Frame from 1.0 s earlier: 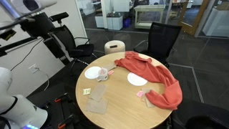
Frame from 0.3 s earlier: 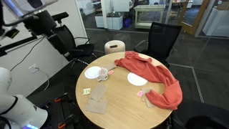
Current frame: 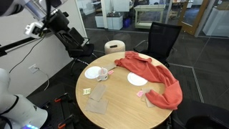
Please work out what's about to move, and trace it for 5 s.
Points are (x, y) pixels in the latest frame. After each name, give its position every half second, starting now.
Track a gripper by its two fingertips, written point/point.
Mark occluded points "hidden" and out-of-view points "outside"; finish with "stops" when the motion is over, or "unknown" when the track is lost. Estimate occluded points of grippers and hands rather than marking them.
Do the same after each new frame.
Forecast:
gripper: (86, 50)/(77, 48) (97, 47)/(86, 47) (96, 52)/(84, 52) (96, 53)/(85, 53) (97, 57)/(86, 56) (100, 63)/(89, 62) (101, 67)/(92, 67) (104, 69)/(96, 69) (104, 70)/(99, 70) (104, 71)/(101, 71) (104, 71)/(101, 71)

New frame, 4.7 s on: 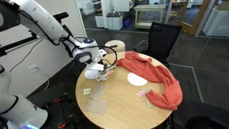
white marker with orange cap: (103, 73) (103, 73) (103, 73) (103, 73) (104, 70) (105, 64) (107, 67) (108, 85) (109, 98) (111, 103) (111, 104)
gripper: (104, 71)/(100, 71) (104, 72)/(101, 72) (105, 72)/(102, 72) (104, 72)/(103, 72) (106, 69)/(105, 69) (106, 61)/(104, 61) (108, 65)/(107, 64) (109, 83)/(108, 82) (109, 102)/(108, 101) (111, 103)/(109, 99) (114, 103)/(108, 95)

